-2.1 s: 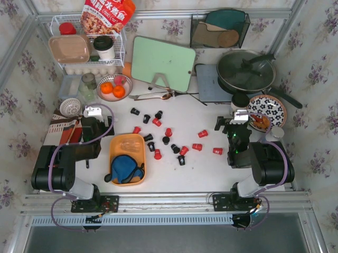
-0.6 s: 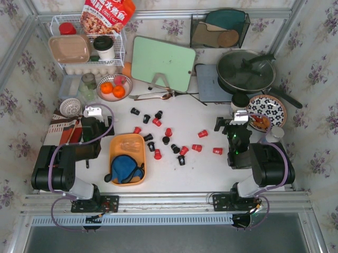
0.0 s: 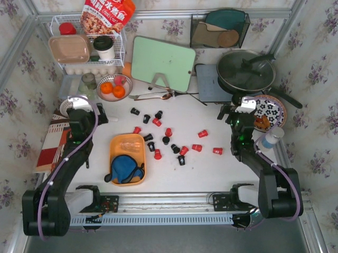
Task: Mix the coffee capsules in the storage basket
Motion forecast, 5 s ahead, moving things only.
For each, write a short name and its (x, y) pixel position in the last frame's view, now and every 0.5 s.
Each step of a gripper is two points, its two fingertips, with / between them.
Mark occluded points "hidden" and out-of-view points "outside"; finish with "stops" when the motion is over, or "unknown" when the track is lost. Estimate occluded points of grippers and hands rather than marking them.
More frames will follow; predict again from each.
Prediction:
clear plastic cup: (130, 145) (130, 145) (130, 145) (130, 145) (130, 145) (130, 145) (129, 145) (128, 145) (128, 144) (130, 138) (136, 127)
robot's left gripper: (85, 114)/(103, 111) (84, 122)/(102, 115) (93, 138)/(110, 133) (102, 145)/(115, 141) (102, 142)/(114, 139) (96, 139)/(108, 136) stops
robot's right gripper: (222, 106)/(240, 109) (219, 104)/(238, 106) (196, 113)/(215, 109) (156, 140)/(170, 129) (136, 143)/(147, 134) (128, 145)/(137, 142) (127, 146)/(136, 145) (124, 146)/(134, 144) (123, 148)/(128, 147) (125, 146)/(125, 146) (131, 134)/(131, 134)

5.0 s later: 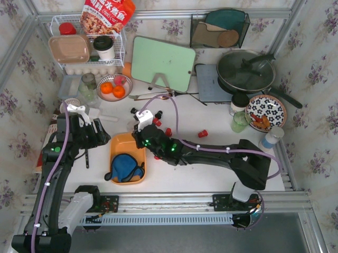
clear plastic cup: (136, 126) (188, 103) hidden hidden hidden hidden hidden hidden (188, 98) stops
robot's right gripper: (133, 133)/(133, 133) (182, 102)/(182, 102) (209, 105)/(209, 105) (213, 109)/(213, 109) (190, 104)/(190, 104) (183, 102)/(183, 102) (187, 98)/(187, 98) (184, 99)/(184, 99) (181, 98)/(181, 98) (183, 96)/(183, 96) (184, 99)/(186, 98)

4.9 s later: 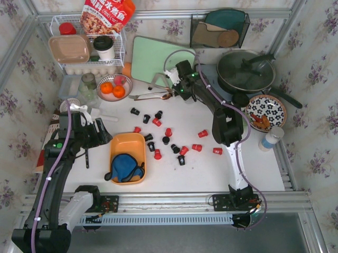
blue and grey cloth: (125, 168) (125, 168) (125, 168) (125, 168) (125, 168) (125, 168) (128, 157) (134, 146) (139, 140) (142, 140) (150, 131)
robot's left gripper: (100, 140)/(112, 137) (100, 140)/(112, 137) (100, 140)/(112, 138) (100, 141)/(112, 138) (107, 146)/(119, 144) (116, 162)/(126, 161) (123, 142)/(123, 142) (134, 118)/(134, 118) (143, 116)/(143, 116) (143, 118)/(143, 118) (128, 120)/(132, 123)
robot's right gripper: (184, 98)/(185, 98) (187, 99)/(191, 95) (188, 94)/(194, 89) (178, 103)/(186, 97) (174, 120)/(185, 114) (175, 126)/(184, 120) (169, 130)/(178, 122) (155, 139)/(163, 121) (137, 141)/(141, 120) (131, 141)/(132, 137) (139, 128)/(139, 127)

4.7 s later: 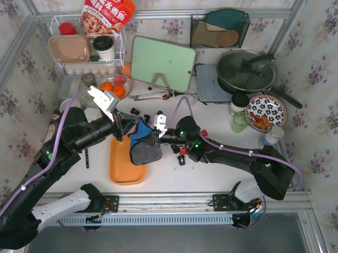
blue and grey cloth: (144, 142) (156, 122) (207, 134) (249, 146) (252, 155) (257, 160) (259, 162) stops
robot's left gripper: (139, 118)/(139, 118) (118, 123)/(126, 127) (99, 129)/(114, 135) (95, 134)/(112, 142) (94, 134)/(111, 141) (93, 134)/(111, 141) (92, 135)/(109, 142) (92, 135)/(109, 142) (97, 135)/(114, 140) (103, 148)/(118, 149) (107, 160)/(117, 158)
robot's right gripper: (134, 138)/(134, 138) (148, 113)/(148, 112) (202, 101)/(203, 101) (259, 123)/(259, 123) (263, 140)/(263, 141) (269, 148)/(271, 151) (271, 135)/(282, 154) (271, 113)/(290, 127) (221, 116)/(243, 116) (193, 123)/(211, 118) (192, 127)/(210, 121)

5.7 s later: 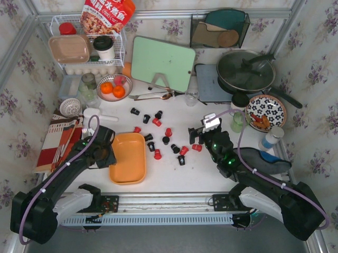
orange storage basket: (128, 159) (126, 151) (125, 137) (123, 118) (125, 110) (126, 104) (127, 103) (129, 103) (158, 97) (184, 100) (191, 107)
robot's left gripper: (110, 166)/(115, 164) (111, 163)/(111, 163) (110, 147)/(110, 147) (113, 124)/(113, 124) (117, 120)/(117, 120) (121, 120)/(121, 120) (123, 120)/(123, 120) (123, 123)/(131, 115) (117, 123)/(127, 116) (87, 119)/(102, 116) (84, 124)/(102, 124)
robot's right gripper: (189, 128)/(206, 121) (188, 128)/(205, 121) (186, 126)/(203, 119) (168, 129)/(184, 122) (151, 128)/(165, 124) (144, 124)/(153, 123) (145, 121)/(150, 121) (149, 119)/(149, 119) (171, 112)/(171, 112) (206, 109)/(206, 109) (214, 115)/(214, 115)

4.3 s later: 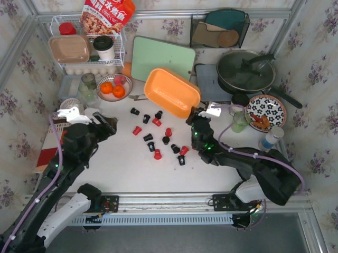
orange storage basket: (172, 93) (191, 105) (192, 110) (194, 114) (193, 115) (193, 119) stops
red coffee capsule: hidden (203, 134) (203, 134) (202, 136) (201, 138) (201, 140) stops
robot's left gripper: (103, 124)/(116, 119) (83, 121)/(100, 120) (84, 125)/(102, 125) (84, 125)/(102, 126) (85, 125)/(103, 126) (85, 125)/(103, 126) (86, 125)/(103, 126) (86, 125)/(104, 126) (86, 125)/(104, 127) (86, 126)/(104, 127) (83, 126)/(102, 128)
robot's right gripper: (193, 107)/(193, 107) (215, 113)/(215, 113) (215, 115)/(215, 115) (218, 119)/(218, 119) (214, 122)/(214, 122) (214, 123)/(216, 124) (216, 123)/(221, 125) (220, 122)/(229, 126) (220, 136)/(233, 141) (214, 147)/(224, 152) (213, 148)/(221, 151)

